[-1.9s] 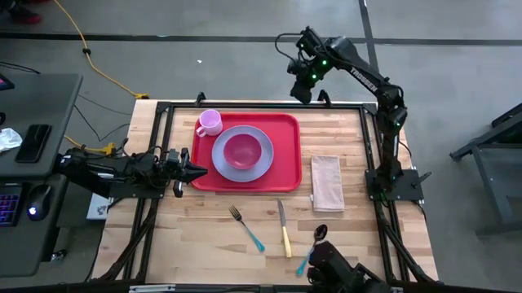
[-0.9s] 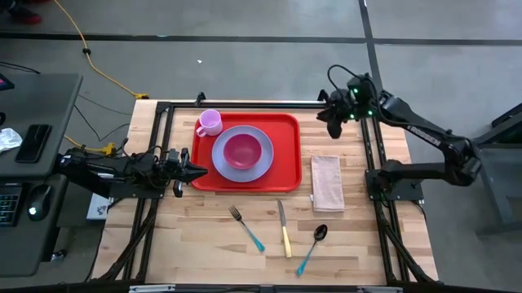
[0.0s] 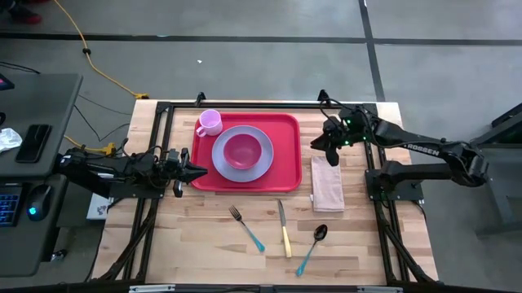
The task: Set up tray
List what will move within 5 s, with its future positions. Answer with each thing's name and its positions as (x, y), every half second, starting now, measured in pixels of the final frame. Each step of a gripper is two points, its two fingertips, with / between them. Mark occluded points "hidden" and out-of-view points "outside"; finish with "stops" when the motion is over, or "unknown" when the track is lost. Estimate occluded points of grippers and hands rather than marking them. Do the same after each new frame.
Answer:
pale pink folded napkin: (327, 183) (327, 183) (327, 183) (327, 183) (327, 183) (327, 183) (327, 183) (327, 183) (328, 179) (328, 178) (319, 166)
robot's right gripper: (310, 146)/(310, 144) (319, 154)/(320, 152) (323, 153)/(324, 151) (324, 158)/(325, 153) (318, 157)/(319, 152) (322, 159)/(323, 154) (326, 160)/(326, 155) (326, 162)/(327, 157) (326, 159)/(326, 158) (327, 156)/(327, 156) (318, 143)/(318, 143)

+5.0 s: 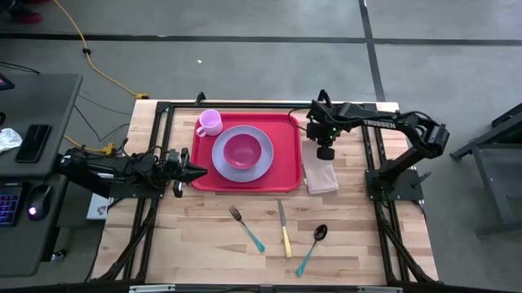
pale pink folded napkin: (319, 166) (317, 166) (316, 167) (314, 170) (310, 173) (301, 175) (296, 169) (294, 163) (293, 158) (291, 153) (287, 152)
robot's right gripper: (318, 143)/(318, 143) (308, 149)/(308, 149) (310, 151)/(310, 151) (315, 152)/(315, 152) (309, 150)/(309, 150) (296, 151)/(296, 151) (290, 143)/(290, 143) (289, 136)/(289, 136) (288, 136)/(288, 136) (282, 130)/(282, 130) (280, 130)/(280, 130)

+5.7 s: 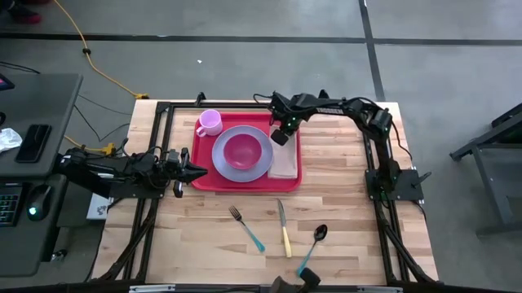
robot's left gripper: (208, 171)/(207, 173) (208, 171)/(207, 173) (208, 171)/(207, 174) (208, 171)/(207, 174) (208, 171)/(207, 174) (208, 171)/(207, 174) (208, 171)/(207, 174) (208, 171)/(207, 173) (208, 171)/(207, 173) (208, 172)/(207, 174) (202, 188)/(200, 190)
robot's right gripper: (285, 132)/(285, 132) (285, 131)/(285, 131) (284, 132)/(284, 132) (284, 133)/(287, 129) (284, 125)/(287, 120) (287, 123)/(291, 118) (292, 121)/(296, 117) (298, 124)/(302, 119) (301, 137)/(305, 131) (302, 158)/(306, 152) (304, 182)/(308, 176)

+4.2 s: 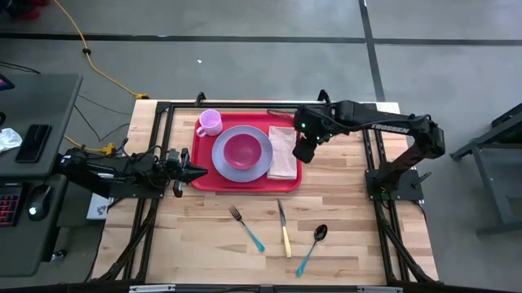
robot's left gripper: (208, 171)/(207, 173) (206, 181)/(205, 183) (200, 191)/(199, 193) (202, 187)/(201, 189) (203, 187)/(201, 189) (202, 187)/(201, 189) (204, 181)/(203, 183) (204, 181)/(203, 182) (201, 176)/(199, 178) (204, 178)/(203, 180) (221, 186)/(221, 188)
robot's right gripper: (301, 144)/(305, 138) (302, 169)/(306, 163) (308, 187)/(313, 181) (324, 175)/(328, 168) (334, 158)/(338, 153) (332, 164)/(335, 160) (330, 164)/(332, 161) (337, 162)/(339, 159) stops

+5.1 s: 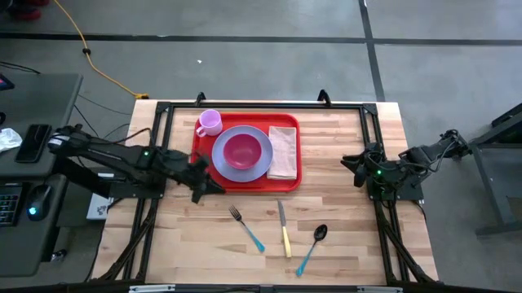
robot's left gripper: (225, 190)/(225, 192) (231, 208)/(232, 209) (238, 218)/(240, 219) (239, 227)/(242, 227) (239, 228)/(241, 227) (239, 229)/(242, 228) (253, 222)/(255, 221) (242, 226)/(245, 225) stops

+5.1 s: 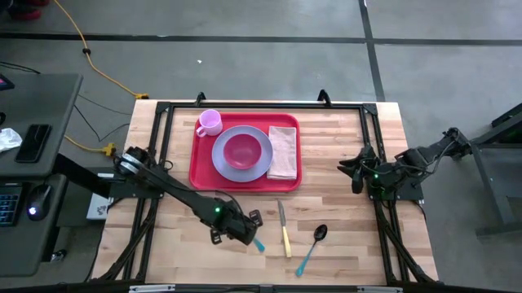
robot's left gripper: (244, 232)/(247, 231) (251, 240)/(253, 239) (251, 244)/(254, 243) (254, 236)/(258, 235) (250, 243)/(262, 237) (243, 235)/(258, 226) (236, 231)/(251, 223) (239, 226)/(253, 218) (238, 231)/(253, 223) stops

